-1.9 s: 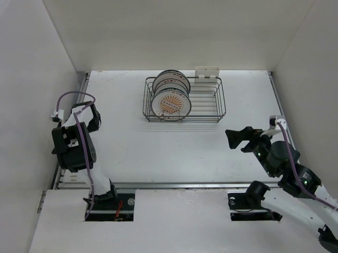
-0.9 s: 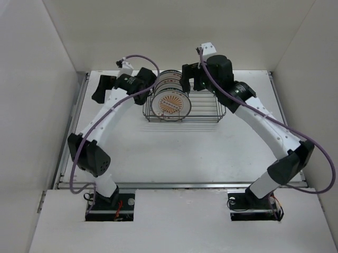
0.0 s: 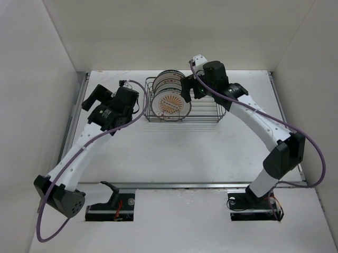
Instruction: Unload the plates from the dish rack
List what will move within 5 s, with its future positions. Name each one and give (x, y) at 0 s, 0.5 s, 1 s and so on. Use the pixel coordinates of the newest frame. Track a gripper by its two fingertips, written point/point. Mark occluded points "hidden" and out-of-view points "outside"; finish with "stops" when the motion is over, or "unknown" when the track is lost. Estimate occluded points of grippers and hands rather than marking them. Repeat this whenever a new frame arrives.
large orange sunburst plate: (171, 104) (171, 104) (168, 102) (171, 113) (172, 131) (165, 142) (157, 152) (153, 158) stops
green-rimmed plate: (171, 102) (171, 102) (170, 102) (170, 102) (170, 102) (170, 102) (170, 102) (170, 102) (170, 102) (170, 102) (175, 95)
robot's left gripper: (84, 103)/(103, 114) (91, 107)/(114, 117) (98, 113)/(118, 123) (102, 111)/(123, 120) (117, 109)/(138, 119) (110, 119)/(131, 128) (105, 118)/(127, 127) (107, 123)/(128, 130) stops
robot's right gripper: (182, 94)/(197, 86) (180, 99)/(189, 94) (186, 97)/(186, 97) (200, 81)/(200, 81) (191, 130)/(191, 130) (177, 154)/(177, 154) (168, 157)/(177, 155) (173, 116)/(187, 111) (181, 99)/(190, 95) (182, 94)/(184, 93) (189, 91)/(190, 91)

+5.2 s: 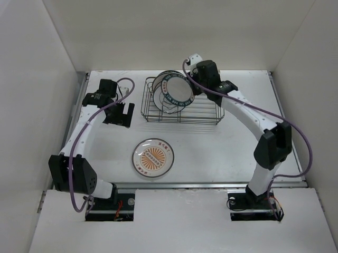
green-rimmed plate: (178, 90) (197, 93) (201, 155) stops
robot's left gripper: (109, 123)/(129, 126) (116, 102)/(132, 107) (146, 90)/(159, 97) (153, 89)/(164, 95) (155, 91)/(164, 96) (155, 91)/(163, 96) (154, 91)/(161, 95) (156, 92)/(162, 96) (156, 91)/(161, 95) (156, 94)/(160, 97) (158, 98)/(162, 100)
robot's right gripper: (193, 86)/(193, 86) (213, 92)/(213, 92) (216, 153)/(216, 153) (212, 155)/(213, 155) (211, 155)/(223, 162) (212, 152)/(223, 159) (212, 151)/(223, 158) (212, 152)/(224, 158) (212, 151)/(225, 158) (213, 149)/(225, 155) (213, 149)/(226, 155)

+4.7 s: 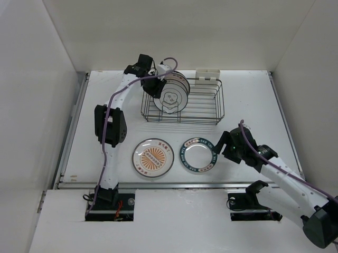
green-rimmed plate: (199, 154) (199, 154) (199, 154) (199, 154) (199, 154) (198, 151) (193, 145) (192, 141) (190, 138) (191, 141) (194, 150)
white plate with black emblem: (171, 98) (171, 97) (170, 92) (171, 88) (183, 119) (195, 159) (199, 149) (195, 141) (191, 133) (192, 134) (193, 143)
robot's left gripper: (156, 94)/(160, 97) (159, 98)/(160, 99) (157, 92)/(158, 93) (154, 87)/(155, 87) (176, 127)/(177, 128) (184, 152)/(185, 153) (186, 144)/(186, 145) (183, 133)/(183, 133) (177, 124)/(178, 125) (177, 131)/(178, 132) (182, 142)/(183, 143)
robot's right gripper: (213, 150)/(226, 156) (213, 149)/(226, 155) (213, 149)/(226, 154) (209, 140)/(222, 143) (228, 123)/(241, 130) (243, 123)/(255, 131) (240, 124)/(253, 133) (236, 125)/(249, 133) stops

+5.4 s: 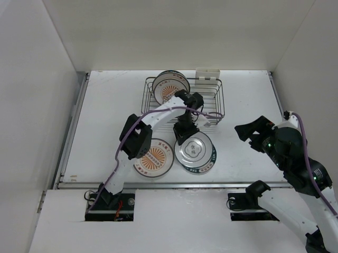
white plate with black emblem: (193, 149) (196, 157) stops
small orange sunburst plate: (171, 94) (171, 94) (171, 94) (171, 94) (171, 94) (171, 94) (171, 94) (172, 82) (182, 89) (189, 140) (197, 155)
robot's left gripper: (179, 142)/(181, 145) (179, 139)/(182, 145) (172, 118)/(182, 128) (97, 95)/(118, 97) (90, 101)/(110, 102) (91, 102)/(111, 102) (91, 102)/(111, 103) (93, 103)/(112, 102) (105, 97)/(124, 98) (142, 85)/(158, 90) (149, 79)/(164, 84)
robot's right gripper: (237, 126)/(249, 133) (238, 127)/(250, 134) (223, 115)/(240, 120) (185, 68)/(200, 65) (177, 88)/(183, 84) (175, 84)/(183, 79) (179, 85)/(181, 83) (183, 76)/(183, 76) (198, 86)/(199, 86) (205, 139)/(205, 139) (212, 153)/(213, 153)

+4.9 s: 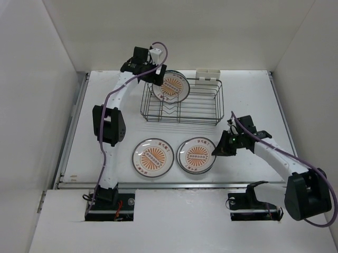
large orange sunburst plate: (171, 88) (171, 88) (171, 88) (171, 88) (173, 83) (169, 78) (151, 111) (147, 150) (150, 156) (152, 160) (153, 160)
robot's left gripper: (148, 77)/(163, 83) (152, 81)/(167, 87) (151, 79)/(166, 86) (158, 81)/(162, 83) (159, 78)/(162, 80) (157, 66)/(158, 67) (137, 100)/(137, 101) (138, 136)/(139, 137) (140, 138)/(145, 142) (140, 136)/(146, 142) (115, 109)/(129, 114)
robot's right gripper: (212, 154)/(213, 154) (208, 151)/(219, 155) (206, 151)/(215, 155) (204, 149)/(214, 153) (206, 149)/(216, 152) (207, 148)/(217, 151) (207, 146)/(217, 149) (207, 146)/(217, 149) (208, 146)/(218, 149) (208, 133)/(218, 136) (187, 76)/(199, 75)

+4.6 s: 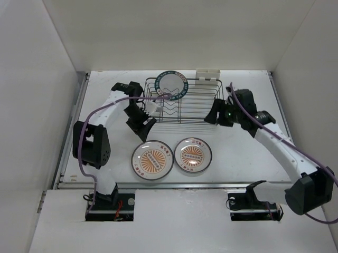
green-rimmed plate: (171, 85) (171, 85) (171, 85) (172, 86) (178, 78) (187, 68) (194, 75) (192, 123) (190, 147) (191, 150) (193, 153)
wire dish rack: (183, 100) (183, 100) (183, 100) (183, 100) (181, 101) (178, 103) (176, 103) (177, 100) stops
robot's left gripper: (139, 134)/(145, 141) (106, 108)/(122, 110) (104, 111)/(119, 113) (102, 111)/(118, 113) (103, 112)/(118, 113) (120, 85)/(134, 87) (139, 96)/(142, 97) (140, 102)/(142, 101) (140, 103)/(142, 103) (140, 103)/(141, 103) (127, 96)/(139, 94)
robot's right gripper: (205, 120)/(215, 121) (181, 73)/(193, 70) (178, 76)/(185, 73) (177, 78)/(181, 75) (178, 76)/(178, 76) (190, 55)/(190, 55) (210, 68)/(210, 68) (209, 120)/(209, 120) (203, 144)/(203, 144) (205, 152)/(206, 153) (205, 149)/(216, 155)

